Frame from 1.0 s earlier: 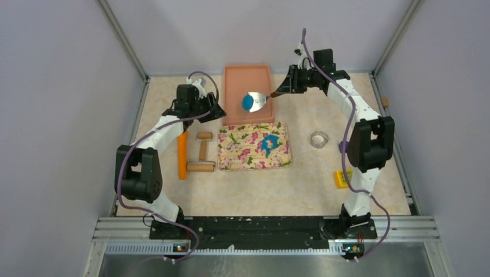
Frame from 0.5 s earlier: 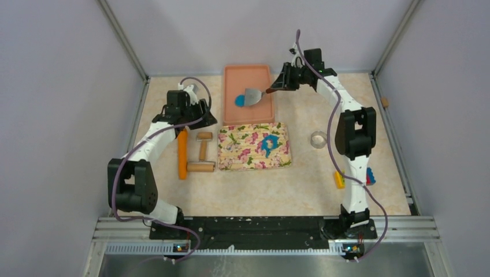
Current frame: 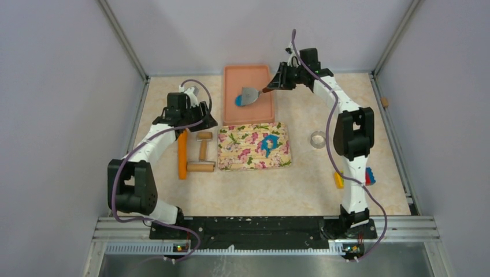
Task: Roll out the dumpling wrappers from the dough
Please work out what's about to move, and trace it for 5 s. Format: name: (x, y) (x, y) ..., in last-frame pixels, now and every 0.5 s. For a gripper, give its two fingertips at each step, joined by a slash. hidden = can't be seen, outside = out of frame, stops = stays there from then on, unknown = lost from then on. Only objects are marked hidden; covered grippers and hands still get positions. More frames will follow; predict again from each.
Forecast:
metal scraper with wooden handle: (260, 92) (266, 92) (279, 91) (308, 107) (314, 130) (309, 162) (303, 176) (299, 179) (300, 177) (302, 173) (307, 171)
robot's left gripper: (207, 126)/(217, 124) (212, 116)/(220, 115) (212, 103)/(221, 102) (208, 101)/(218, 102) (208, 113)/(217, 115) (210, 121)/(219, 123) (210, 123)/(220, 124) (211, 123)/(220, 125) (210, 129)/(221, 130) (209, 130)/(221, 132) (205, 130)/(219, 132)
robot's right gripper: (269, 87)/(272, 87) (274, 87)/(278, 87) (288, 86)/(292, 86) (322, 102)/(326, 102) (325, 124)/(329, 122) (322, 155)/(325, 153) (310, 168)/(312, 165) (308, 169)/(310, 166) (311, 166)/(316, 160) (313, 163)/(320, 157) (314, 152)/(325, 144)

